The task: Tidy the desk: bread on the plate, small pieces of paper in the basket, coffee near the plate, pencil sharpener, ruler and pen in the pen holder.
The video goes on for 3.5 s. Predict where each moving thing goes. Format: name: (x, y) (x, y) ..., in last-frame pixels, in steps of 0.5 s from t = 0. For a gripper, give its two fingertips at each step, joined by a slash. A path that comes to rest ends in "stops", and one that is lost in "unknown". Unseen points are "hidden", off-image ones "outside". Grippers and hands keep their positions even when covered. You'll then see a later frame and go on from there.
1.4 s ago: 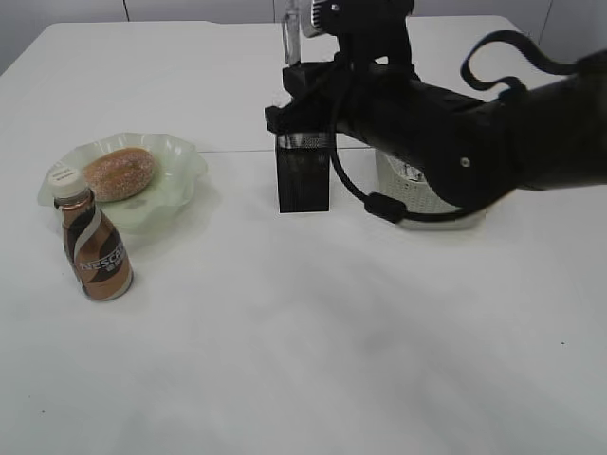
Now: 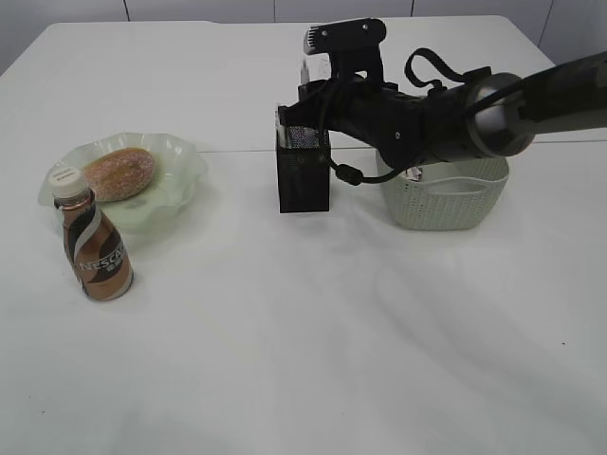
silver and white pen: (304, 112) (302, 125) (300, 139) (298, 152) stops
robot's right gripper: (310, 96)/(325, 93) (310, 93)/(335, 88) (337, 41)/(368, 41) (417, 30)/(454, 30) outside outside stops

